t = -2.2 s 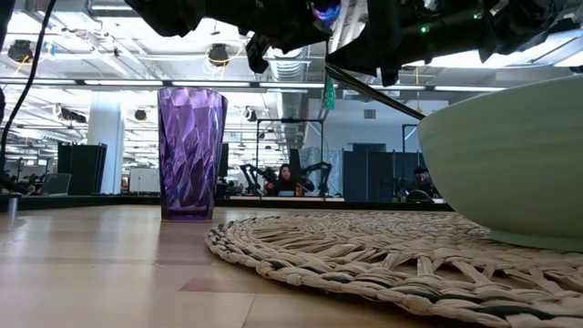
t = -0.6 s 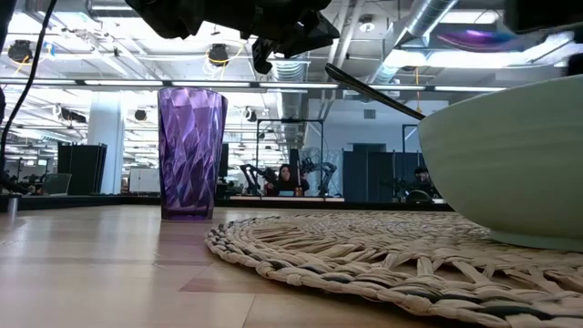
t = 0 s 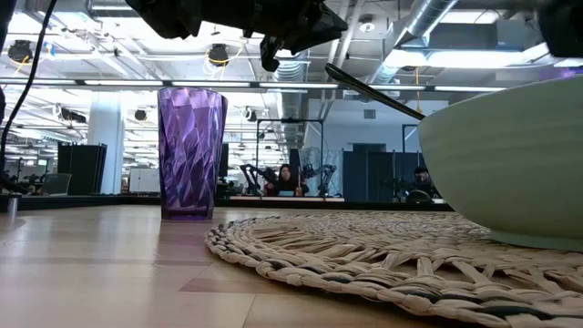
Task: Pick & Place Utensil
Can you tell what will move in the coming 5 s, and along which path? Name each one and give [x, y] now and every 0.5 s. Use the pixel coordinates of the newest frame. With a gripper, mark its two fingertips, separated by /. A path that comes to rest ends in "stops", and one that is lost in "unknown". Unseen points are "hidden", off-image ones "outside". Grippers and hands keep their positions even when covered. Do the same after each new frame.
dark metal utensil: [417, 115] [414, 112] [420, 105] [422, 102] stops
robot's left gripper: [339, 33]/[344, 27] [339, 33]/[344, 27] [339, 33]/[344, 27] [339, 33]/[344, 27] [347, 28]/[352, 22] [362, 9]/[365, 1] outside [313, 30]/[317, 25] [245, 76]/[249, 72] [235, 80]/[242, 75] [219, 103]/[225, 100]
robot's right gripper: outside outside outside outside outside [455, 54]/[451, 67] [390, 77]/[389, 82] [380, 61]/[379, 64] [379, 66]/[379, 69] [379, 67]/[379, 70] [381, 71]/[380, 74]

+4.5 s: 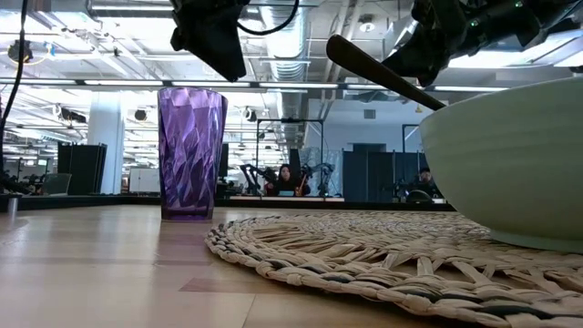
purple faceted cup: [190, 151] [188, 151] [207, 146] [270, 114] [309, 109] [319, 133] [306, 143] [322, 144] stops
robot's left gripper: [235, 80]/[242, 75] [219, 103]/[225, 100] [211, 116]/[214, 115] [296, 45]/[297, 43] [343, 12]/[345, 9] [330, 71]/[331, 69] [320, 92]/[322, 88] [349, 63]/[354, 57] [349, 22]/[353, 13] [250, 33]/[256, 26] [31, 133]/[44, 128]
robot's right gripper: [379, 67]/[379, 70] [381, 71]/[380, 74] [381, 71]/[380, 74] [381, 71]/[380, 74] [381, 70]/[380, 74] [385, 79]/[384, 83] [385, 80]/[384, 83] [380, 92]/[380, 95] stops

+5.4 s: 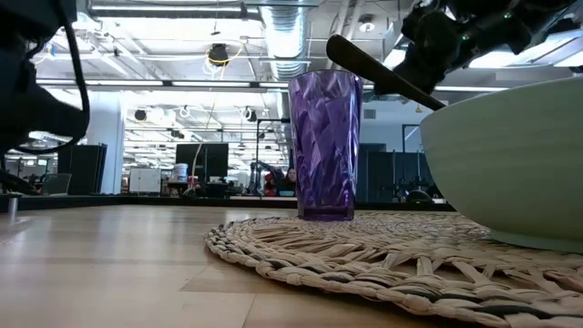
purple straw: hidden hidden hidden [114, 115] [259, 47] [315, 20] [327, 48] [329, 87] [300, 102] [306, 116] [307, 117]
robot's left gripper: outside outside [33, 210]/[34, 210] [234, 13]/[234, 13] outside outside outside outside outside outside outside
robot's right gripper: [376, 88]/[375, 91] [370, 77]/[370, 80] [370, 77]/[370, 80] [370, 77]/[370, 80] [370, 77]/[370, 79] [370, 76]/[370, 79] [370, 76]/[370, 79] [370, 76]/[370, 79] [370, 76]/[370, 79] [368, 72]/[368, 75] [401, 30]/[399, 35]

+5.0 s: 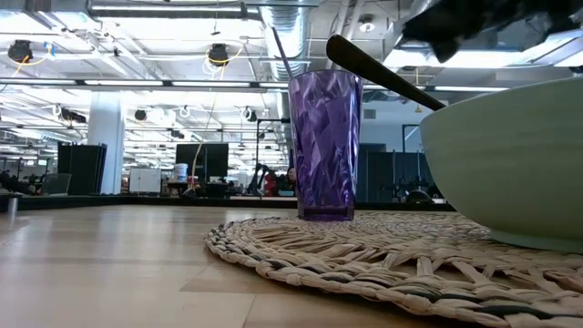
robot's left gripper: outside [183, 14]/[180, 2] [154, 32]/[146, 21] [150, 24]/[142, 14] [145, 72]/[134, 65] [143, 80]/[132, 74] stops
robot's right gripper: [401, 30]/[399, 35] [459, 15]/[455, 21] [457, 43]/[453, 48] [457, 46]/[453, 50] [463, 67]/[457, 70] [464, 72]/[458, 76] stops

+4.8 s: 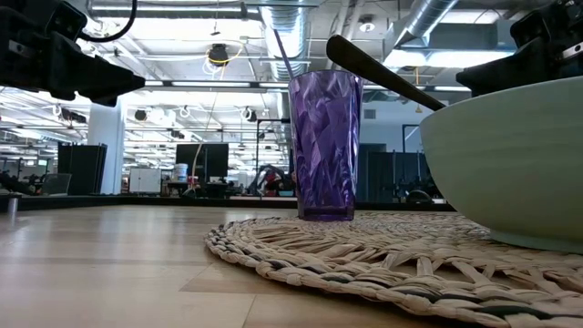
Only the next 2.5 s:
robot's left gripper: [143, 80]/[132, 73] [143, 81]/[132, 74] [144, 88]/[132, 82] [150, 68]/[140, 59] [152, 49]/[142, 38] [152, 49]/[142, 38]

